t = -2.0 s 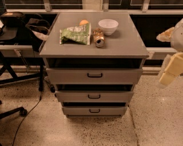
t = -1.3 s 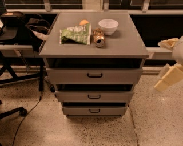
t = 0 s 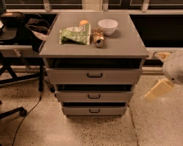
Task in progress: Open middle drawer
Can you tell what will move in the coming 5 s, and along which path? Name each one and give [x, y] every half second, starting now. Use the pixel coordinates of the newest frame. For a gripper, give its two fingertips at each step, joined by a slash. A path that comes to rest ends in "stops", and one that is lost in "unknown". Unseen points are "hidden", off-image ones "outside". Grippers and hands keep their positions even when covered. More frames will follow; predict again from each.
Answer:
robot gripper: [155, 55]/[143, 100] [151, 63]/[137, 107] [147, 72]/[131, 114] [143, 79]/[127, 119] [136, 82]/[124, 120] [128, 83]/[122, 121] [125, 83]/[122, 121] [123, 87]/[117, 123] [121, 93]/[115, 120] [117, 99]/[115, 114] [114, 106]/[114, 107]

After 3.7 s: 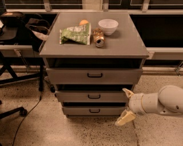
robot gripper: [123, 89]/[116, 124] [120, 95]/[115, 118] [116, 101]/[115, 112] [114, 105]/[114, 107] [111, 103]/[111, 105] [109, 99]/[109, 100] [107, 96]/[107, 97] [107, 96]/[107, 97] [108, 96]/[108, 97] [110, 96]/[110, 97] [111, 94]/[111, 95]

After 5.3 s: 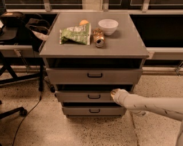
robot gripper: [111, 92]/[111, 93] [110, 90]/[110, 92] [110, 89]/[110, 91] [110, 88]/[110, 89] [110, 87]/[110, 88] [109, 87]/[109, 89] [109, 88]/[109, 89] [109, 90]/[109, 91] [109, 91]/[109, 92] [109, 91]/[109, 93] [110, 93]/[110, 94]

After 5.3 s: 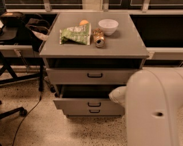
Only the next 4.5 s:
gray drawer with black handle: [94, 98] [95, 101] [95, 104] [94, 107] [94, 109] [94, 111] [94, 114] [94, 116] [94, 118] [94, 118]
robot gripper: [110, 94]/[110, 96] [113, 98]/[112, 100] [114, 103]/[114, 104] [115, 107]/[115, 109] [116, 112]/[116, 114] [116, 116]/[116, 118] [118, 122]/[118, 123] [120, 126]/[120, 127] [122, 129]/[121, 131] [134, 122]/[115, 133]

